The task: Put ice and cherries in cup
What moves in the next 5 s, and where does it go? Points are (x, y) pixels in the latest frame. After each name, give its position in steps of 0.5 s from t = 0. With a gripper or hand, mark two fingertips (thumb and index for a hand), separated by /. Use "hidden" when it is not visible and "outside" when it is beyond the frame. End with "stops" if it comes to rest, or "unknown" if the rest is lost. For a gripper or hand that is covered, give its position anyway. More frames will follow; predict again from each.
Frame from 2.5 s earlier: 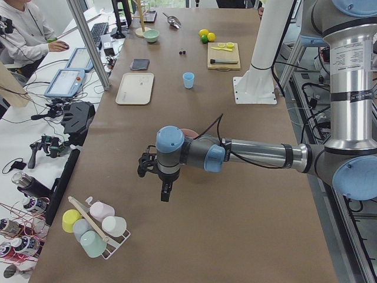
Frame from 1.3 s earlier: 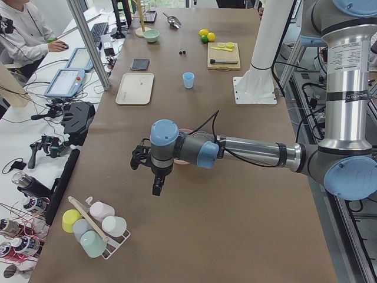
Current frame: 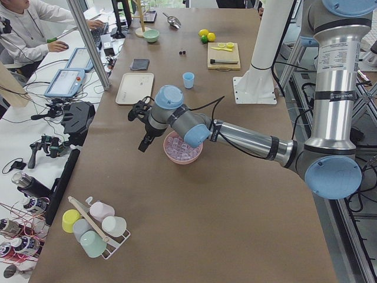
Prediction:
clear ice cube: (180, 156) (180, 156) (180, 156) (180, 157) (180, 158) (180, 160) (180, 160) (180, 159) (179, 154) (176, 141) (172, 129)
robot's left gripper: (144, 146)/(156, 132) (161, 142)/(174, 133) (176, 155)/(191, 149) (182, 155)/(196, 148) (182, 162)/(196, 155) (180, 163)/(193, 157) (180, 163)/(192, 157) (181, 162)/(189, 158) (182, 160)/(189, 157) (183, 154)/(190, 150) (178, 137)/(183, 132)

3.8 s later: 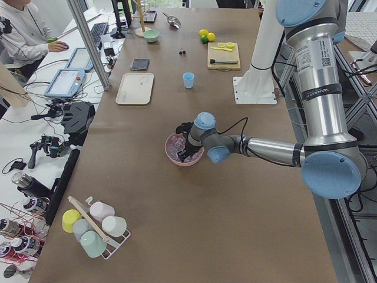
clear ice cube: (180, 159) (177, 147) (174, 134) (171, 122) (176, 94) (184, 80) (188, 76) (189, 75) (188, 77) hidden hidden
robot's left gripper: (182, 161)/(189, 157) (183, 157)/(189, 153) (182, 147)/(188, 142) (172, 121)/(177, 114) (175, 91)/(177, 84) (186, 75)/(188, 68) (191, 75)/(193, 68) (190, 76)/(192, 69) (187, 77)/(188, 71) (186, 77)/(188, 70) (186, 78)/(189, 66)

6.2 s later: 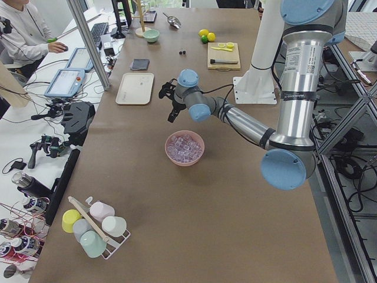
robot's left gripper: (171, 121)/(180, 109) (178, 139)/(190, 128) (177, 146)/(188, 138) (178, 149)/(187, 144) (179, 155)/(188, 150) (177, 156)/(185, 151) (177, 155)/(184, 151) (178, 156)/(184, 152) (177, 153)/(186, 147) (178, 156)/(187, 150) (176, 160)/(184, 157)

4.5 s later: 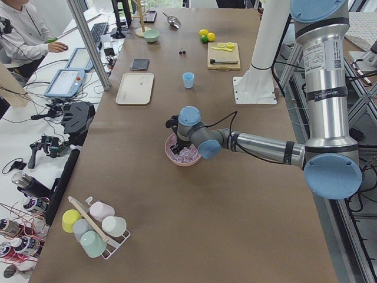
clear ice cube: (181, 157) (181, 157) (181, 157) (181, 157) (182, 158) (182, 160) (182, 161) (182, 161) (182, 158) (177, 142) (172, 125)
robot's left gripper: (178, 155)/(187, 150) (176, 160)/(184, 156) (176, 160)/(184, 157) (178, 159)/(186, 156) (179, 161)/(187, 158) (183, 164)/(192, 161) (182, 165)/(191, 163) (182, 165)/(191, 163) (184, 164)/(188, 163) (184, 160)/(188, 159) (181, 141)/(184, 139)

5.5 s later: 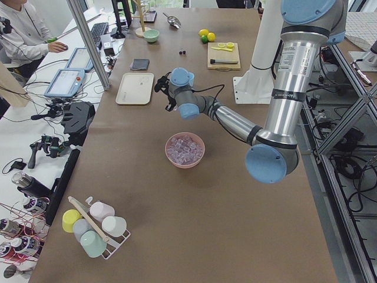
clear ice cube: (168, 110) (175, 97) (182, 85) (189, 73) hidden hidden hidden hidden hidden hidden hidden
human hand on the right: outside outside outside outside outside outside outside outside outside (46, 25)/(48, 29) (57, 25)/(60, 28)
robot's left gripper: (172, 111)/(174, 108) (180, 83)/(181, 80) (190, 76)/(191, 73) (190, 72)/(191, 69) (185, 77)/(186, 74) (185, 78)/(186, 74) (184, 80)/(187, 69) (172, 93)/(177, 82) (149, 124)/(158, 112) (142, 150)/(153, 137) (146, 164)/(157, 150)
robot's right gripper: (184, 9)/(185, 5) (183, 9)/(184, 5) (183, 9)/(184, 5) (183, 9)/(184, 5) (183, 9)/(184, 5) (183, 10)/(184, 5) (182, 10)/(182, 6) (175, 18)/(177, 14) (169, 34)/(173, 29) (175, 45)/(178, 39) (181, 51)/(183, 44)

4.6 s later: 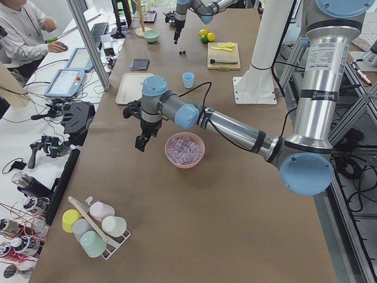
pair of dark cherries: (182, 52) (182, 52) (182, 52) (182, 52) (178, 51) (174, 50) (175, 57) (183, 68) (188, 77) hidden hidden
human hand on the right: (46, 25)/(48, 29) (60, 25)/(64, 27) (75, 25)/(80, 25) (90, 25)/(96, 24) (91, 25)/(97, 24) (91, 25)/(97, 24) (91, 25)/(97, 24) outside outside outside outside
robot's left gripper: (142, 154)/(154, 141) (147, 165)/(157, 151) (147, 166)/(158, 151) (147, 165)/(158, 151) (148, 165)/(158, 151) (149, 166)/(160, 152) (149, 165)/(160, 151) (149, 165)/(160, 151) (150, 166)/(160, 152) (157, 176)/(166, 161) (170, 197)/(178, 178)
robot's right gripper: (177, 47)/(179, 40) (182, 52)/(183, 46) (183, 53)/(183, 49) (182, 52)/(182, 49) (180, 50)/(180, 49) (173, 47)/(173, 47) (175, 56)/(176, 56) (187, 70)/(187, 69) (189, 73)/(189, 71) (180, 66)/(182, 60) (167, 44)/(169, 37)

